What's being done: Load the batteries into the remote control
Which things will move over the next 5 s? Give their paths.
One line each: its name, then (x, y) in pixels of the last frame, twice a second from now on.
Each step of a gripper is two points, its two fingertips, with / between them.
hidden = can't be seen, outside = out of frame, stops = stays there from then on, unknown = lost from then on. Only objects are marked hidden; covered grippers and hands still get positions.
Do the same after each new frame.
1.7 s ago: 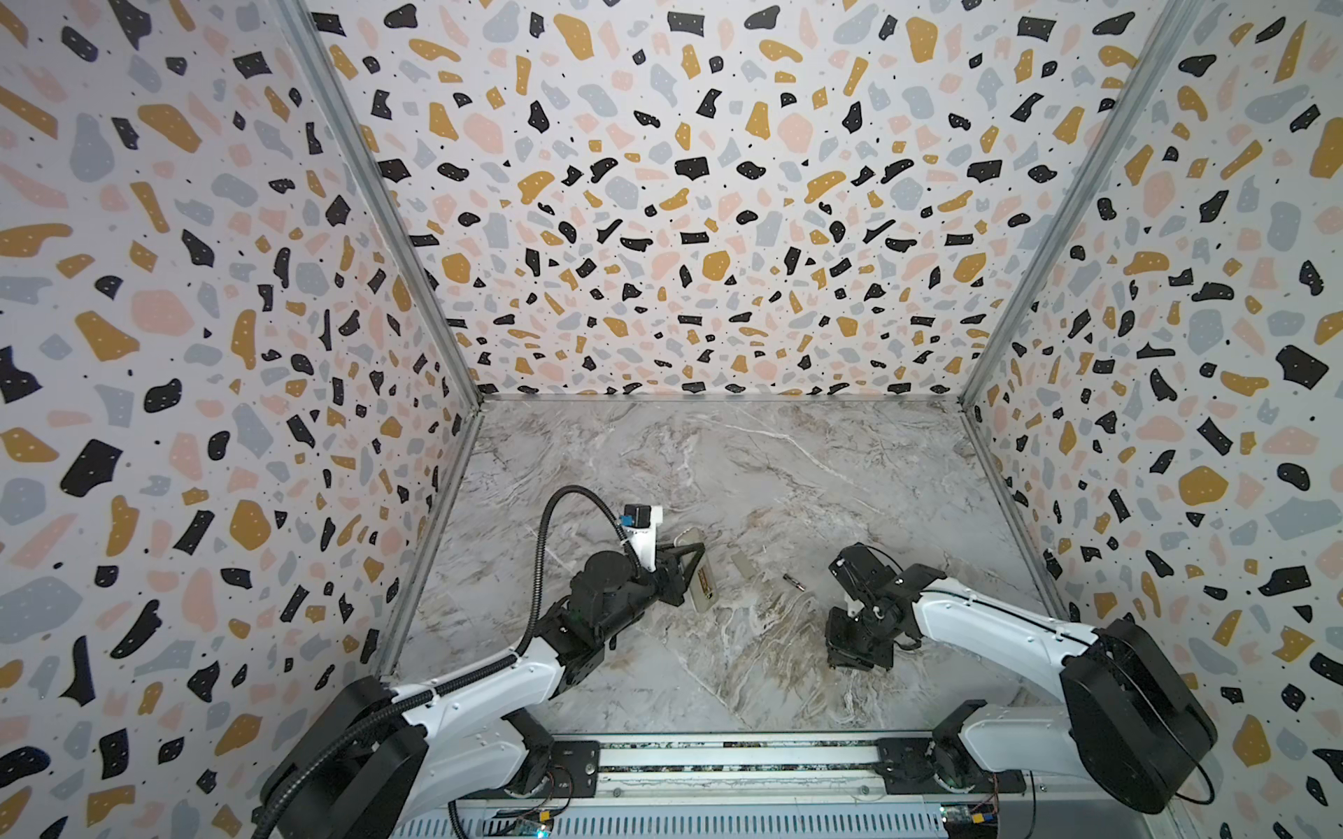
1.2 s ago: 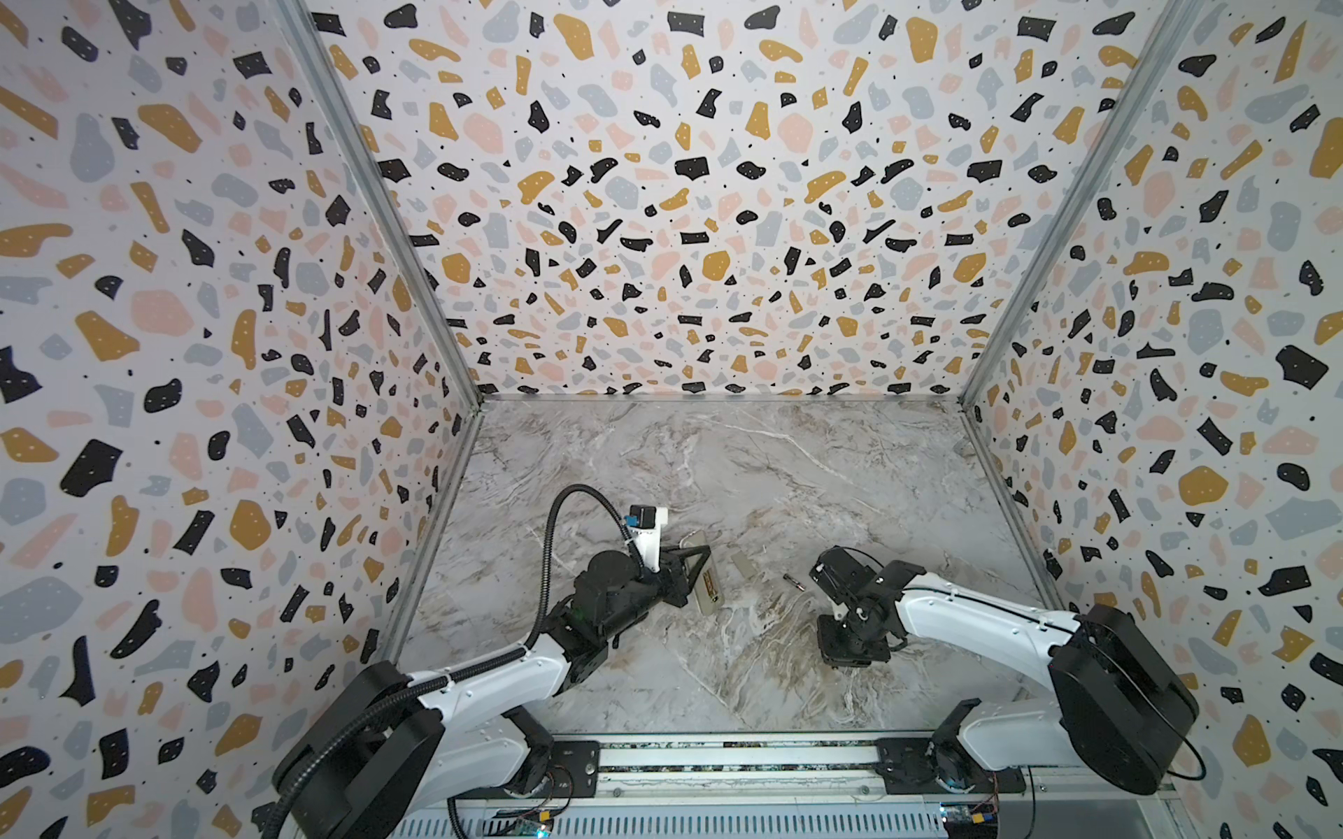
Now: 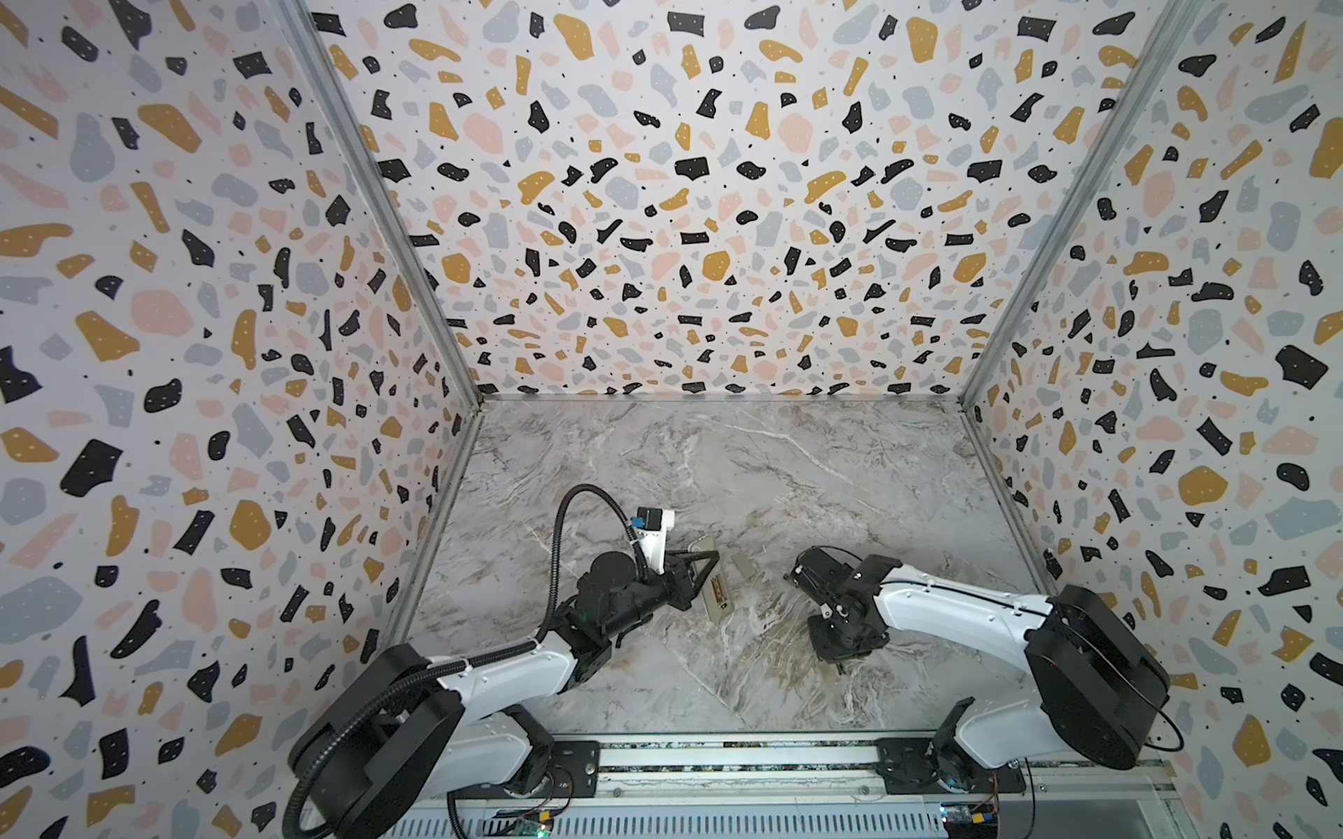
small black battery: (842, 667) hidden hidden hidden (755, 585) (740, 587) (728, 594) stops
robot's right gripper: (828, 654)/(842, 651) (833, 655)/(838, 654) (818, 644)/(824, 643) (792, 608)/(796, 606) (760, 575)/(763, 572) (736, 576)/(739, 573) (726, 580)/(729, 577) (725, 582)/(728, 579) stops

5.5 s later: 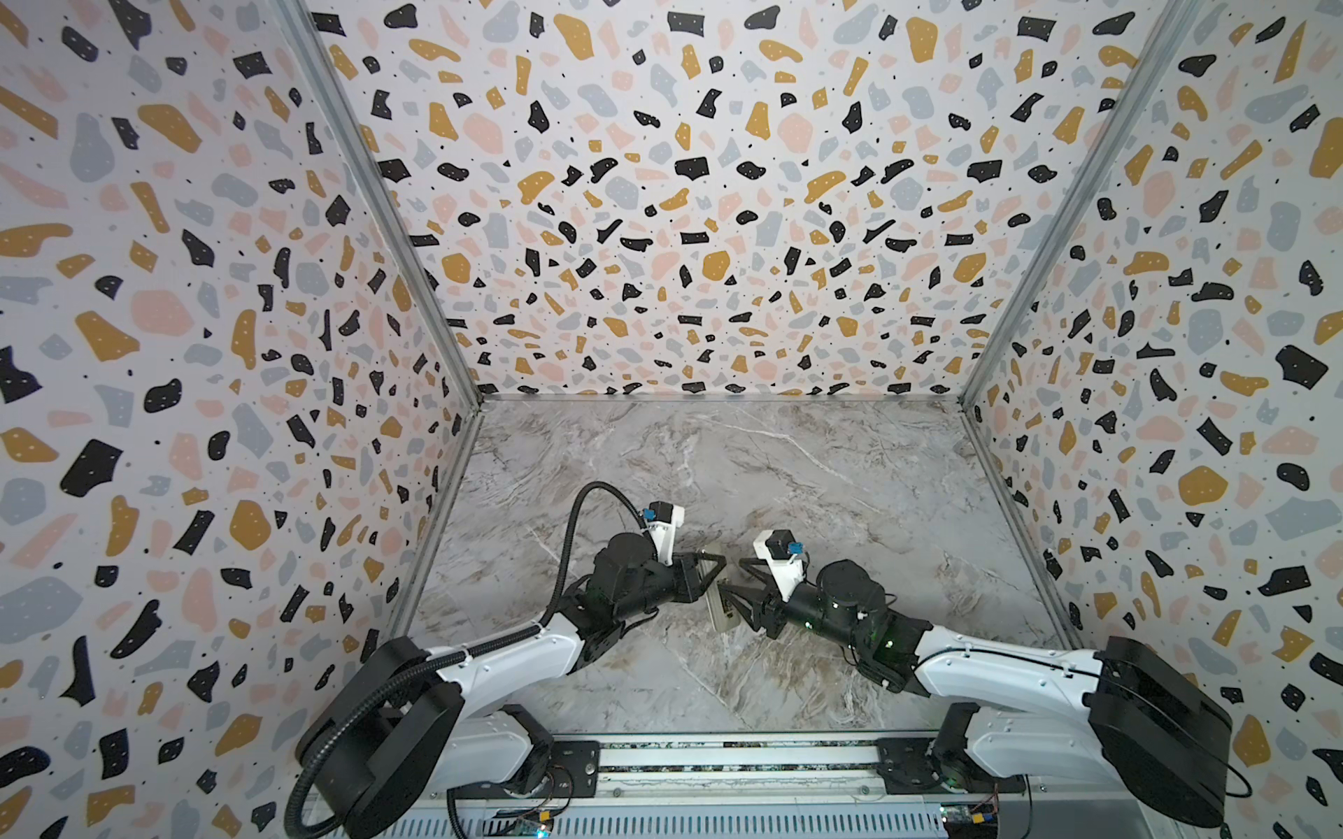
white remote control: (718, 596) (718, 613) (714, 627) (711, 636) (709, 636) (707, 636) (704, 639) (701, 642) (698, 645) stops
small black battery: (726, 602) (724, 619) (720, 634) (718, 642) (718, 642) (713, 644) (710, 647) (707, 650) (704, 653) stops
robot's left gripper: (717, 561)/(724, 561) (721, 576)/(728, 577) (722, 593)/(728, 594) (722, 598)/(728, 600) (722, 599)/(728, 601) (719, 600)/(725, 601) (716, 602)/(723, 604) (713, 606)/(719, 607) (710, 610)/(716, 612) stops
robot's right gripper: (720, 587)/(740, 563) (728, 601)/(749, 560) (724, 637)/(734, 603) (722, 634)/(728, 613) (723, 633)/(728, 616) (721, 634)/(724, 622) (718, 638)/(720, 627) (714, 642)/(716, 632) (710, 647)/(712, 638) stops

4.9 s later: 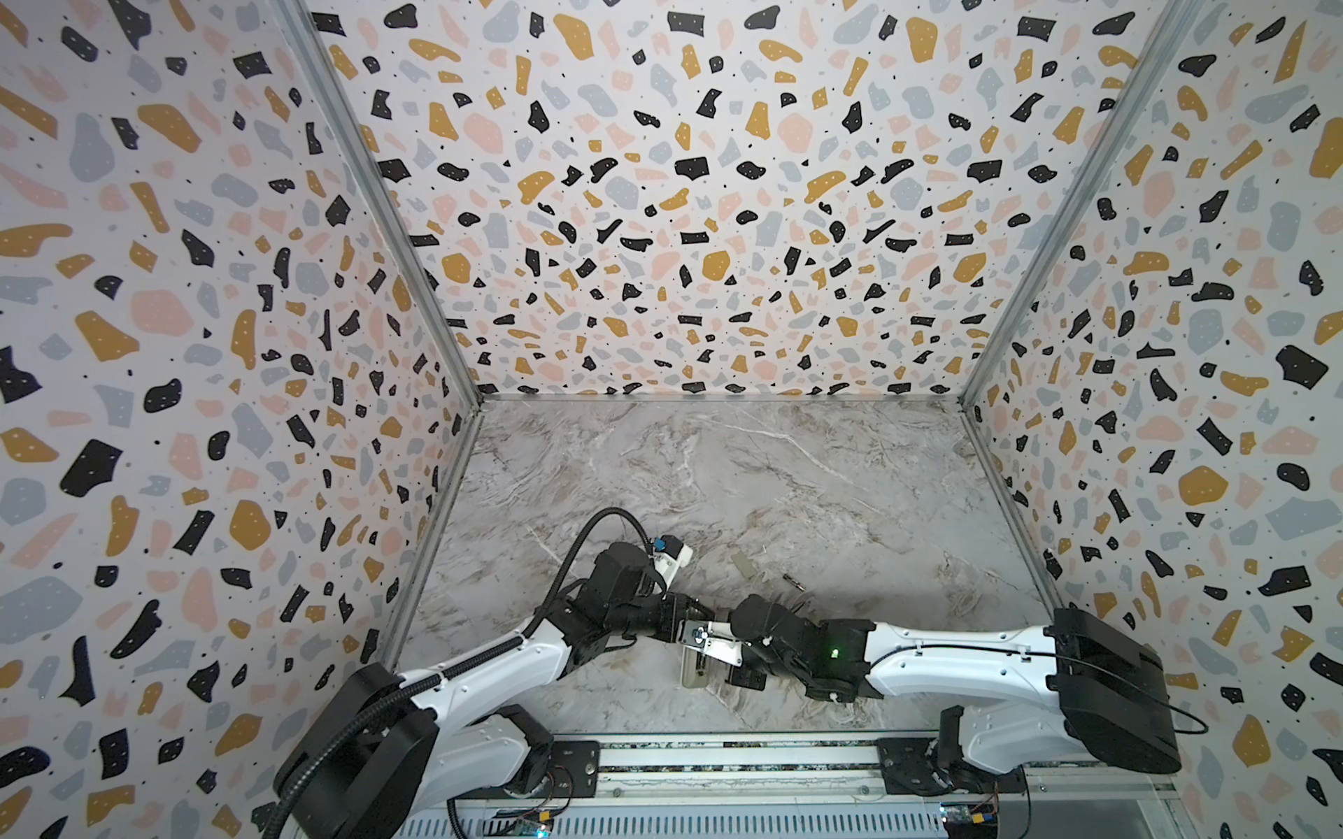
white remote control: (692, 650) (692, 650) (692, 648) (696, 642) (701, 632) (705, 619) (709, 615) (709, 615) (711, 615) (713, 611) (710, 600)
small black battery: (699, 659) (699, 659) (699, 656) (703, 651) (707, 639) (711, 623) (713, 619) (715, 617) (716, 617) (718, 613) (716, 602)
robot's left gripper: (707, 614)/(714, 615) (706, 615)/(713, 616) (706, 614)/(712, 615) (706, 607)/(713, 609) (704, 592)/(711, 593) (703, 583)/(709, 584) (706, 579)/(712, 579) (707, 578)/(713, 578) (708, 578)/(713, 578) (710, 576)/(715, 576) (702, 567)/(707, 566)
robot's right gripper: (708, 646)/(709, 642) (706, 649)/(708, 642) (706, 646)/(707, 642) (706, 648)/(709, 642) (728, 624)/(742, 601) (790, 597)/(818, 580) (792, 595)/(814, 583) (790, 588)/(804, 579) (793, 589)/(801, 584) (794, 588)/(798, 586) (771, 579)/(775, 576)

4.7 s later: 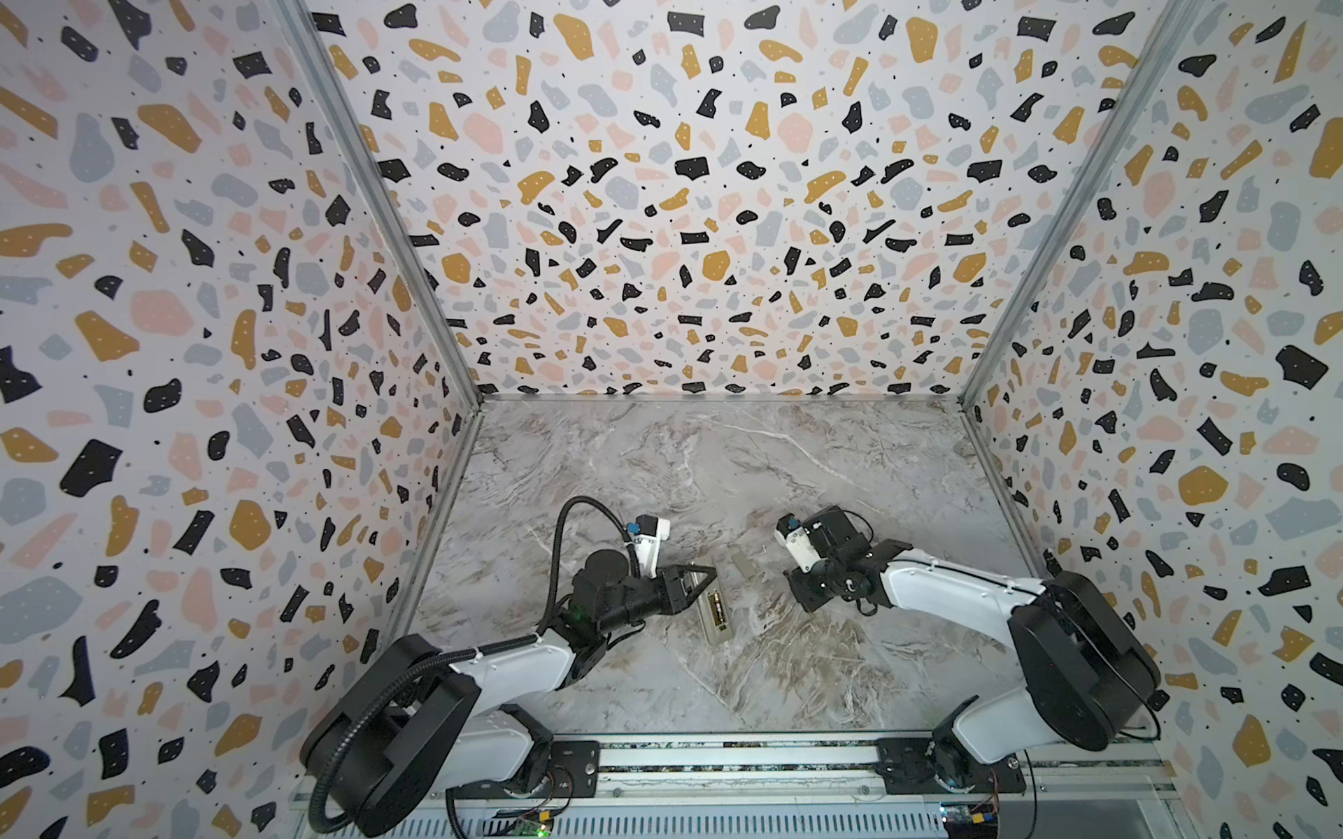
small black battery: hidden (737, 568) hidden hidden hidden hidden hidden hidden hidden (713, 627) hidden
robot's left gripper: (708, 573)/(713, 573) (698, 563)/(703, 562) (692, 561)/(697, 560) (692, 564)/(697, 562) (691, 564)/(696, 562) (690, 564)/(694, 562) (689, 569)/(693, 566) (688, 570)/(692, 568) (691, 571)/(694, 568) (701, 585)/(705, 584) (708, 601)/(712, 601)
robot's right gripper: (790, 588)/(795, 585) (757, 574)/(761, 570) (724, 597)/(727, 592) (713, 600)/(716, 595) (713, 602)/(716, 598) (714, 607)/(717, 602) (709, 606)/(712, 602) (703, 609)/(710, 600) (699, 609)/(711, 592) (720, 635)/(733, 600) (721, 666)/(723, 636)

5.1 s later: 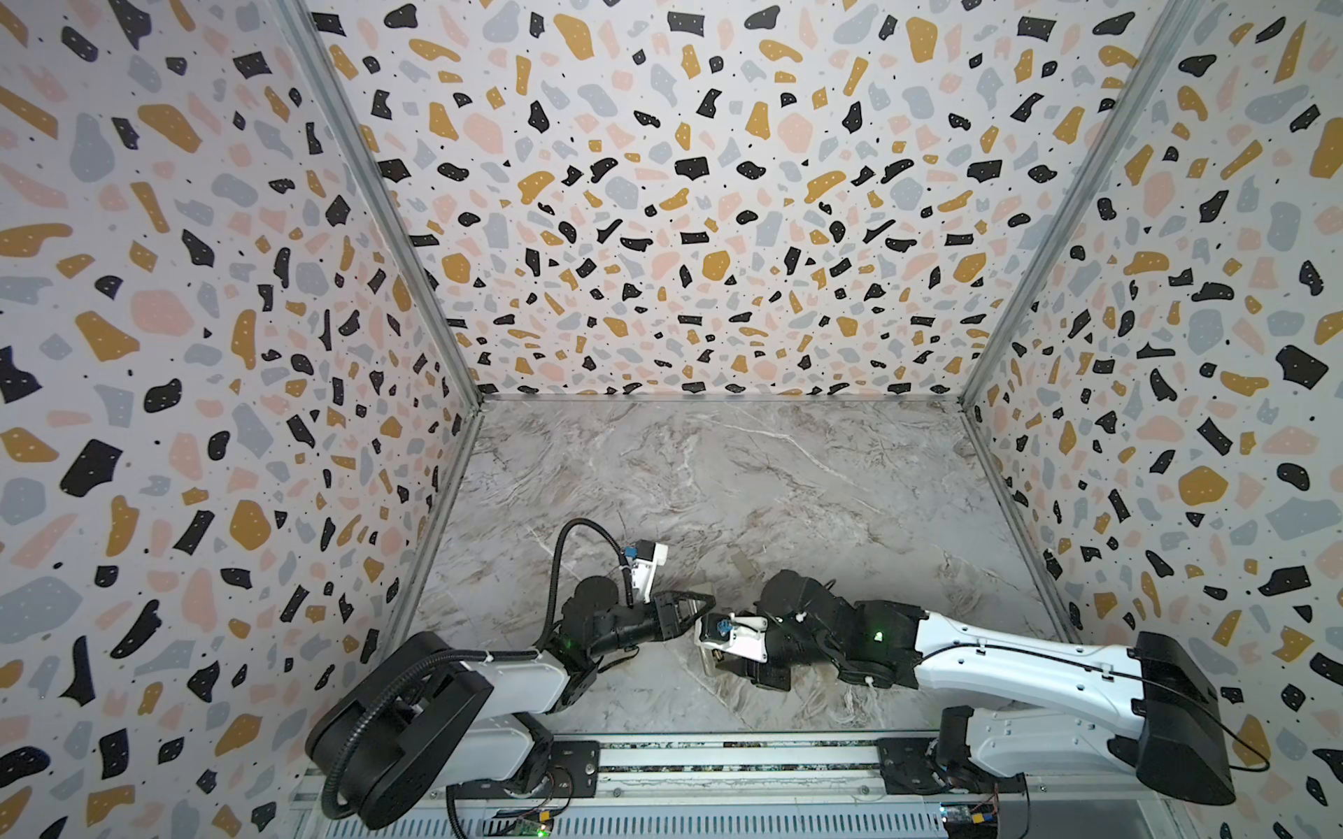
robot's right gripper: (718, 669)/(719, 640) (717, 671)/(717, 647) (717, 665)/(718, 649) (715, 659)/(716, 650) (712, 651)/(713, 646) (708, 642)/(708, 640) (710, 627)/(711, 620) (716, 639)/(717, 634) (711, 653)/(712, 649) stops

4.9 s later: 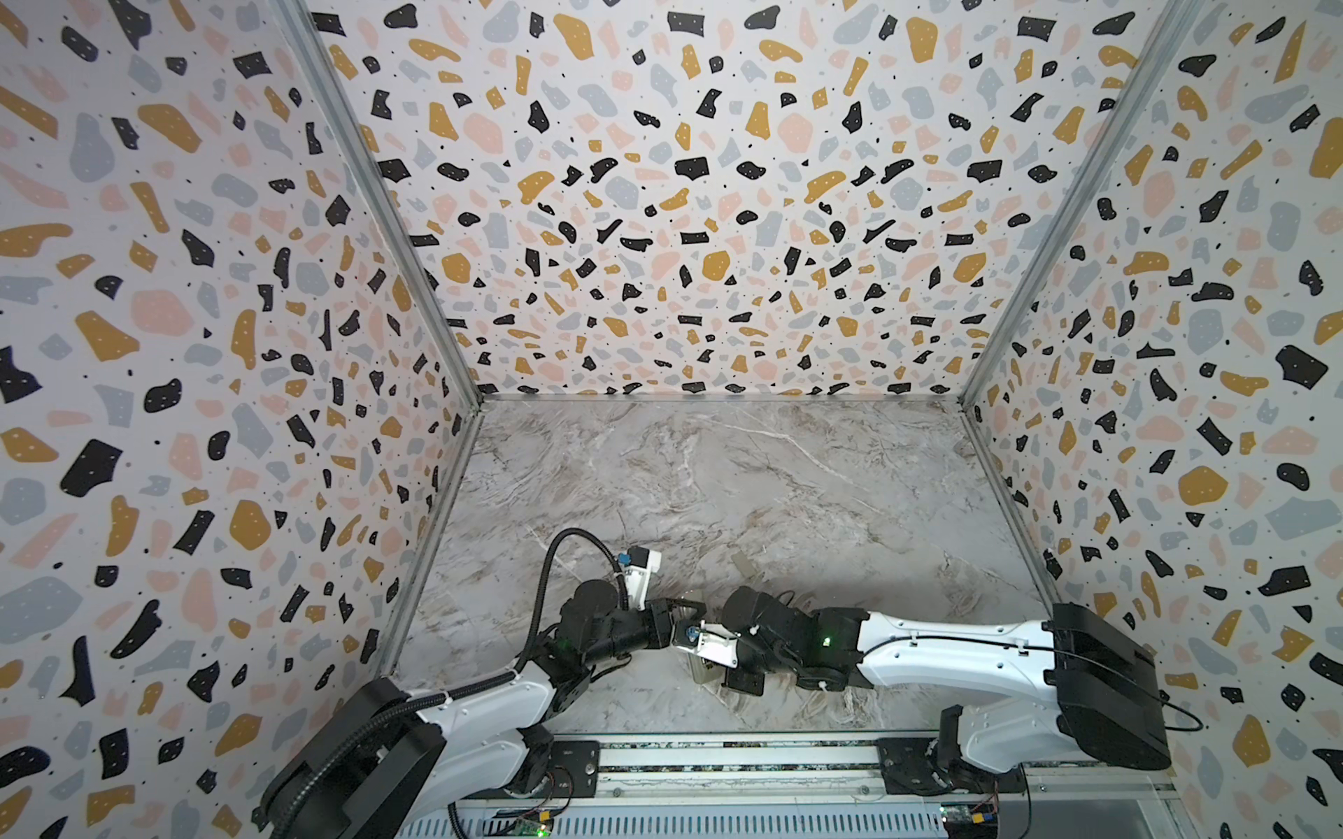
white remote control: (701, 646) (703, 642) (703, 642) (703, 644) (699, 644) (699, 635) (693, 613) (686, 602) stops
small black battery: hidden (709, 648) (711, 648) (710, 650) (706, 650) (705, 639) (701, 618) (695, 606) stops
small black battery: hidden (705, 648) (707, 648) (705, 650) (701, 650) (701, 641) (697, 620) (690, 608) stops
robot's left gripper: (700, 610)/(705, 609) (700, 603)/(705, 603) (703, 606)/(707, 605) (702, 607)/(707, 607) (697, 609)/(703, 608) (697, 601)/(702, 600) (684, 581)/(690, 579) (676, 573)/(681, 572) stops
robot's right gripper: (705, 658)/(705, 655) (708, 639)/(709, 636) (713, 625)/(713, 623) (707, 634)/(707, 632) (704, 633)/(705, 632) (715, 613)/(730, 581) (742, 562)/(779, 534) (736, 577)/(772, 551) (739, 578)/(760, 563) stops

